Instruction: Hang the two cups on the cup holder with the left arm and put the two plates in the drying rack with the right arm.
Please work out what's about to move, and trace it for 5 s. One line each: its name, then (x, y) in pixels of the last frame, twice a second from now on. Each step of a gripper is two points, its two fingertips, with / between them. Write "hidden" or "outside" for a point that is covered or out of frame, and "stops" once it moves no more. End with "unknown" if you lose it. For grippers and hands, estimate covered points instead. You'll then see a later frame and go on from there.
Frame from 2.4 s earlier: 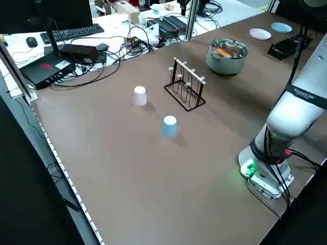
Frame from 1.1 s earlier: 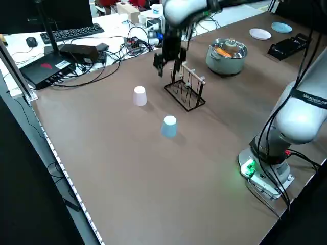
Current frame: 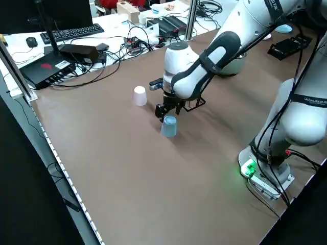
blue cup: (169, 127) (170, 126) (170, 126) (171, 108) (171, 86) (173, 69) (177, 69) (179, 70) (179, 72) (180, 75) (180, 78)
blue plate: (282, 28) (282, 28) (282, 28) (281, 28) (281, 28) (283, 26) (290, 18) (296, 19) (301, 26) (300, 30) (300, 35)
robot's left gripper: (177, 114)/(162, 121) (177, 114)/(163, 121) (174, 117)/(164, 122) (171, 114)/(162, 119) (165, 82)/(157, 87) (173, 60)/(168, 65) (178, 61)/(173, 67) (178, 62)/(173, 67) (178, 64)/(174, 69) (179, 65)/(174, 71) (179, 70)/(175, 75)
robot's right gripper: (295, 20)/(291, 21) (292, 25)/(289, 26) (292, 27)/(289, 28) (293, 28)/(290, 29) (289, 28)/(289, 28) (287, 22)/(287, 23) (293, 8)/(293, 8) (301, 3)/(301, 4) (306, 13)/(306, 13) (305, 20)/(305, 20) (303, 24)/(303, 24)

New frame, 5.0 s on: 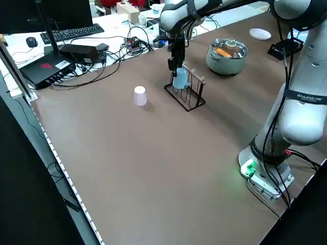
pale lilac cup: (140, 96) (140, 96) (140, 96) (140, 96) (140, 96) (140, 96) (140, 96) (140, 96) (140, 96) (140, 95) (149, 83)
pale lilac plate: (260, 34) (260, 34) (260, 34) (260, 34) hidden hidden hidden hidden (288, 12) (299, 17) (299, 24)
robot's left gripper: (179, 70)/(175, 75) (180, 70)/(175, 76) (178, 64)/(171, 72) (164, 61)/(154, 68) (147, 77)/(136, 84) (144, 85)/(133, 91) (146, 89)/(135, 95) (145, 90)/(136, 96) (144, 88)/(135, 94) (143, 88)/(135, 93) (141, 81)/(133, 86)
robot's right gripper: (303, 24)/(303, 24) (302, 22)/(300, 26) (294, 15)/(292, 19) (274, 26)/(270, 27) (272, 33)/(268, 33) (270, 34)/(266, 34) (269, 32)/(269, 32) (275, 22)/(275, 22) (293, 6)/(293, 6) (302, 8)/(302, 9) (303, 15)/(303, 15)

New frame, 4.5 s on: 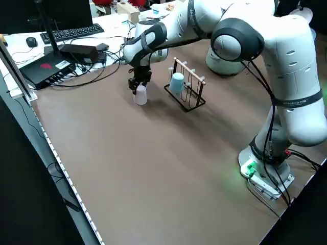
pale lilac cup: (141, 95) (149, 82) (158, 69) (165, 59) (168, 61) (171, 63) (170, 67) (169, 70) (169, 72) stops
pale lilac plate: (300, 18) (299, 25) (298, 31) (298, 37) hidden hidden hidden hidden hidden hidden (298, 38)
robot's left gripper: (143, 88)/(135, 93) (141, 80)/(134, 85) (158, 56)/(152, 60) (166, 52)/(162, 56) (169, 55)/(165, 59) (171, 57)/(167, 61) (172, 60)/(167, 65) (171, 65)/(166, 69) (171, 61)/(164, 67) (167, 51)/(160, 57) (177, 38)/(164, 39)
robot's right gripper: (302, 9)/(302, 9) (303, 15)/(303, 15) (303, 17)/(303, 17) (299, 24)/(299, 24) (299, 25)/(299, 26) (298, 21)/(296, 25) (294, 19)/(292, 22) outside outside outside outside

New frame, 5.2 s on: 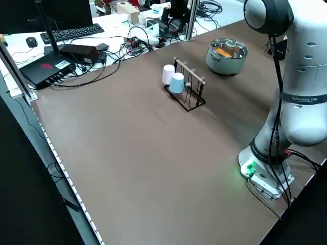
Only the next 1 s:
robot's left gripper: (180, 32)/(167, 33) (182, 26)/(169, 27) (190, 8)/(176, 10)

